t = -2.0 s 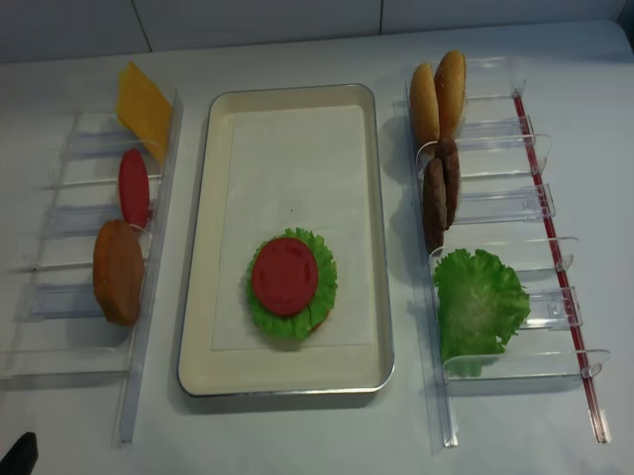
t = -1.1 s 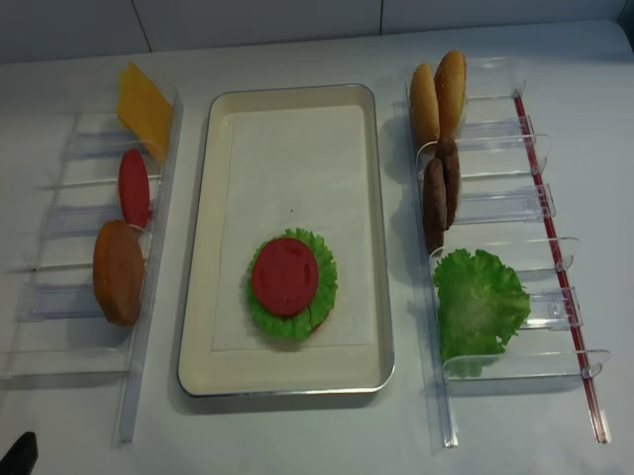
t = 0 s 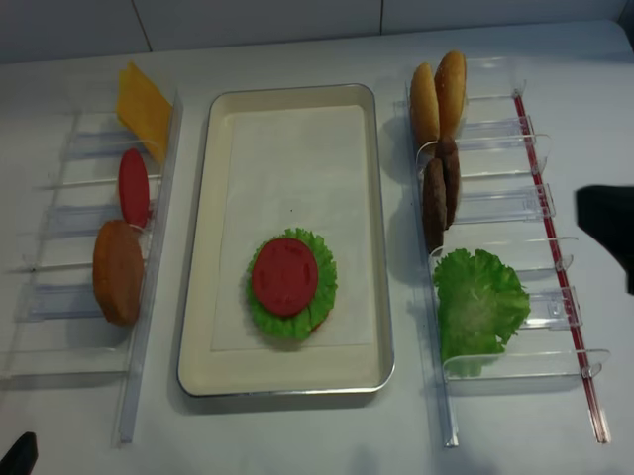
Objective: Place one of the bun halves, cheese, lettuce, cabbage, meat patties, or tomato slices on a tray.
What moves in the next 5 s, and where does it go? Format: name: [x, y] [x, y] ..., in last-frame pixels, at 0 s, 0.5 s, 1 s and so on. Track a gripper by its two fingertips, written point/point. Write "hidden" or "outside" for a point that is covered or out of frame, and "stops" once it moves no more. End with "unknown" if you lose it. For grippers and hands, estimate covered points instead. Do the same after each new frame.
brown meat patty: [434, 204] [434, 204] [434, 204] [434, 204] [434, 204] [434, 204] [433, 204] [432, 203] [432, 192] [432, 174] [427, 160]
right black gripper: [579, 197]/[582, 214] [477, 210]/[481, 223] [415, 191]/[432, 198] [415, 197]/[439, 198] [414, 204]/[440, 203] [416, 206]/[441, 203] [419, 207]/[440, 205] [420, 209]/[439, 208] [421, 196]/[439, 196] [420, 174]/[438, 176] [414, 156]/[433, 160]

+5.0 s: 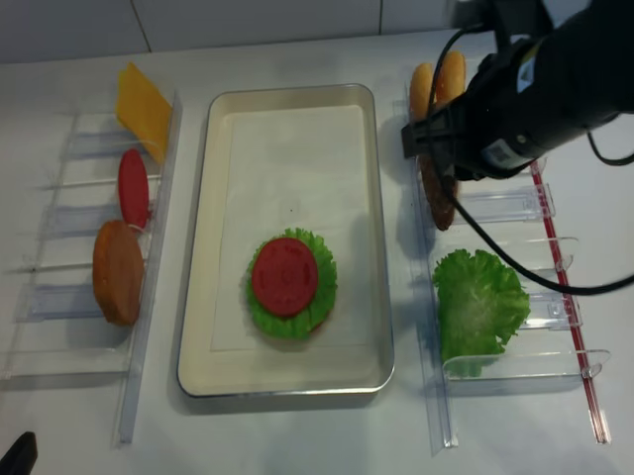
brown meat patty: [432, 158] [369, 175] [305, 195] [255, 247] [246, 255] [264, 247] [274, 268] [283, 262] [288, 264] [292, 269] [294, 272]
right black gripper: [419, 154]/[438, 158] [360, 171]/[375, 178] [310, 189]/[319, 201] [266, 241]/[273, 251] [262, 242]/[268, 253] [278, 234]/[284, 245] [285, 255]/[291, 266] [296, 248]/[302, 259] [295, 246]/[313, 264] [291, 248]/[318, 272] [310, 240]/[342, 251]

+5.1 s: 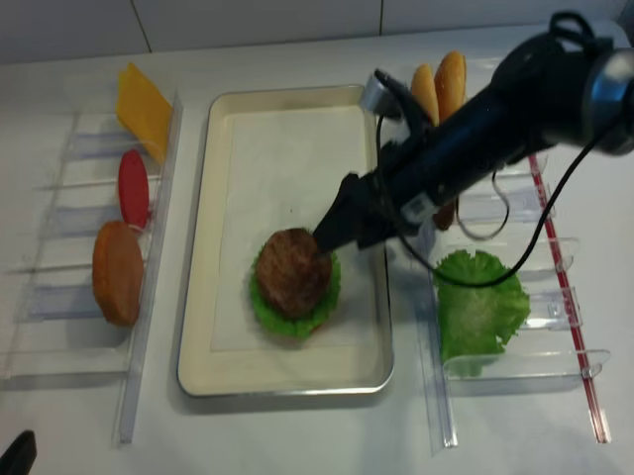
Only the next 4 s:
right black gripper: [317, 237]/[350, 243] [421, 135]/[440, 146] [514, 99]/[523, 113] [574, 272]/[579, 285] [605, 362]/[608, 375] outside outside outside outside

